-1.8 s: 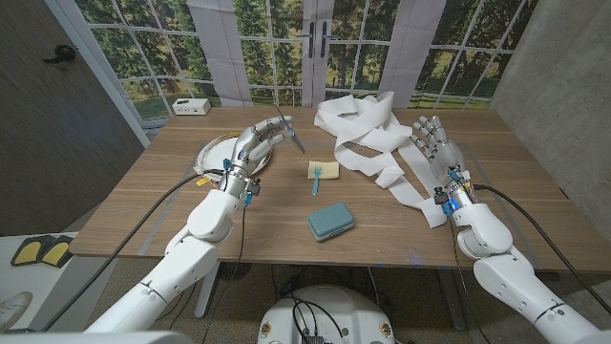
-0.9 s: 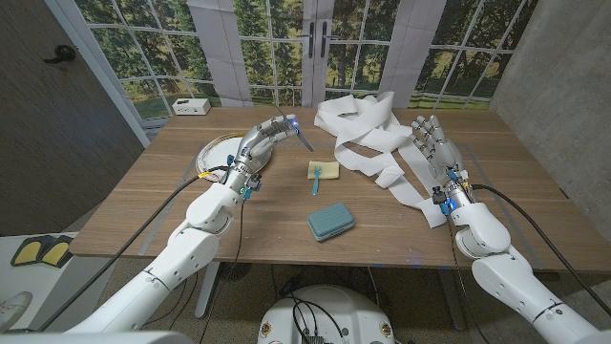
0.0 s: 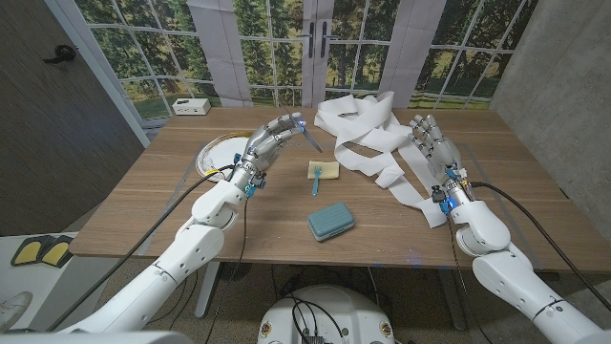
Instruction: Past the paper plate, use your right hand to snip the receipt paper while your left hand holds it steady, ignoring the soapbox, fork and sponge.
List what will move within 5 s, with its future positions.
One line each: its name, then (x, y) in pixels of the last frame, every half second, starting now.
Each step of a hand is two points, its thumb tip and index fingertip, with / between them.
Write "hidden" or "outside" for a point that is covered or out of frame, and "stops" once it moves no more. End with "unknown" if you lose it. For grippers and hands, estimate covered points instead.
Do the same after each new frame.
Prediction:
grey and orange scissors: (305, 132) (310, 132) (314, 132) (316, 132) (319, 132) (322, 131) (324, 130) (326, 128) (329, 123) (333, 123) (336, 124)
left robot hand: (301, 130)/(300, 115) (305, 129)/(303, 113) (308, 129)/(306, 113) (310, 129)/(308, 112) (313, 127)/(310, 112) (316, 126)/(313, 111) (318, 125)/(315, 110) (320, 122)/(317, 108) (324, 118)/(320, 103) (328, 118)/(325, 103) (331, 120)/(329, 104)
right robot hand: (412, 139)/(411, 123) (412, 139)/(410, 123) (411, 139)/(410, 124) (411, 140)/(410, 124) (410, 139)/(409, 123) (405, 138)/(407, 122) (406, 140)/(404, 124) (408, 143)/(403, 124) (407, 145)/(402, 125) (405, 149)/(400, 129) (403, 155)/(399, 133)

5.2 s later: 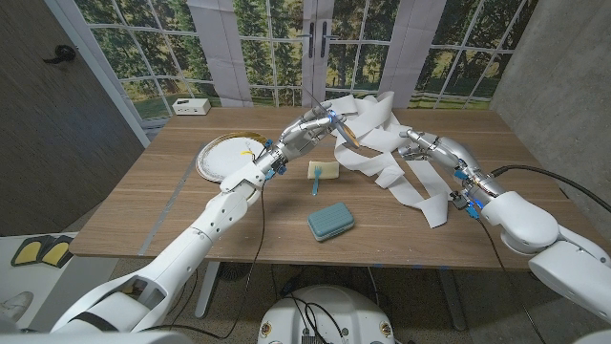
grey and orange scissors: (337, 124) (337, 124) (338, 125) (341, 127) (343, 129) (346, 131) (348, 132) stops
left robot hand: (331, 120)/(330, 104) (330, 121)/(329, 104) (331, 122)/(330, 105) (334, 123)/(333, 107) (336, 125)/(335, 109) (338, 127)/(338, 110) (340, 128)/(340, 112) (342, 128)/(341, 113) stops
right robot hand: (403, 158)/(399, 135) (403, 160)/(396, 136) (400, 159)/(391, 139) (398, 159)/(386, 140) (392, 160)/(381, 140) (385, 161)/(377, 140) (379, 161)/(373, 139) (375, 161)/(370, 138) (373, 161)/(368, 137) (370, 163)/(366, 137) (367, 163)/(364, 138)

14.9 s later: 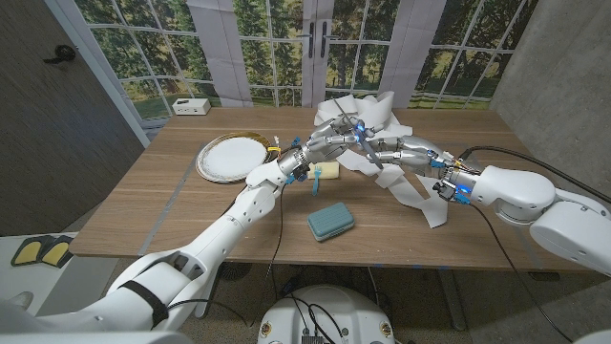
left robot hand: (358, 139)/(357, 120) (358, 139)/(359, 121) (358, 140)/(361, 122) (358, 142)/(362, 124) (357, 143)/(361, 125) (357, 144)/(361, 126) (356, 146)/(361, 128) stops
right robot hand: (367, 158)/(364, 141) (367, 161)/(364, 142) (366, 164)/(364, 143) (365, 168)/(363, 145) stops

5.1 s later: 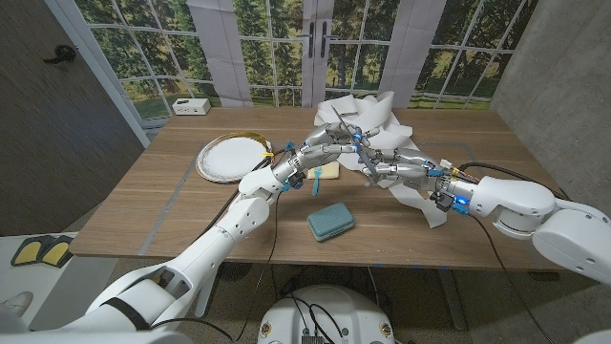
right robot hand: (363, 172)/(365, 154) (362, 176)/(366, 157) (360, 180)/(365, 160) (358, 183)/(363, 162) (358, 182)/(362, 163) (359, 180)/(363, 163) (358, 181)/(364, 163) (358, 183)/(364, 164) (356, 183)/(360, 165) stops

